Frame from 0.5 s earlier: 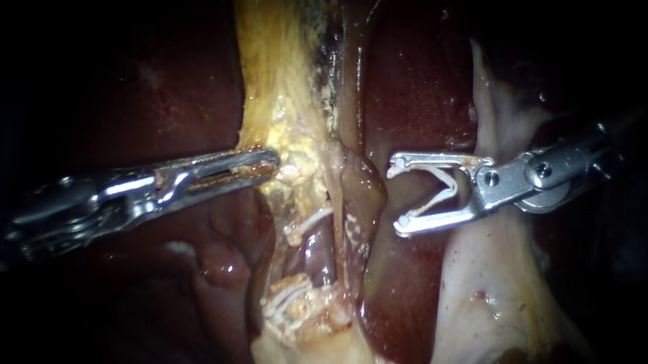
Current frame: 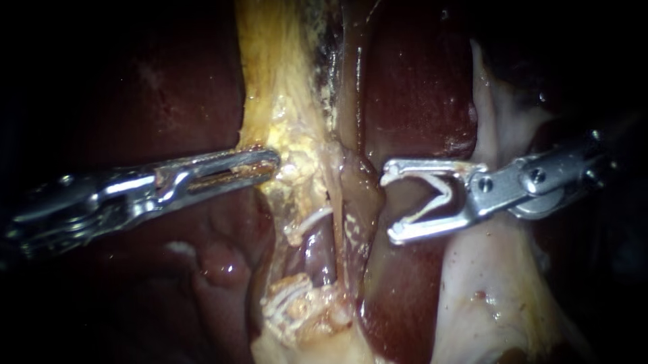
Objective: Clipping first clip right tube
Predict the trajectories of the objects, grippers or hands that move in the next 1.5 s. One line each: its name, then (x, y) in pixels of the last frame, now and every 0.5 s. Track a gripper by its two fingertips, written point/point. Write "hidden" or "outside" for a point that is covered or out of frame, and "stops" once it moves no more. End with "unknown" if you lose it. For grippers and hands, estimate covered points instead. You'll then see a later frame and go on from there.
white surgical clip: (417, 198) (375, 251) (344, 263) (328, 279)
yellow gallbladder tissue: (290, 99) (265, 102) (261, 103) (260, 103)
left gripper: (278, 155)/(277, 167) (231, 156)/(230, 171) (226, 159)/(224, 175) (225, 158)/(223, 173)
right gripper: (385, 166)/(391, 237) (344, 226)/(356, 284) (316, 240)/(327, 294) (297, 266)/(316, 311)

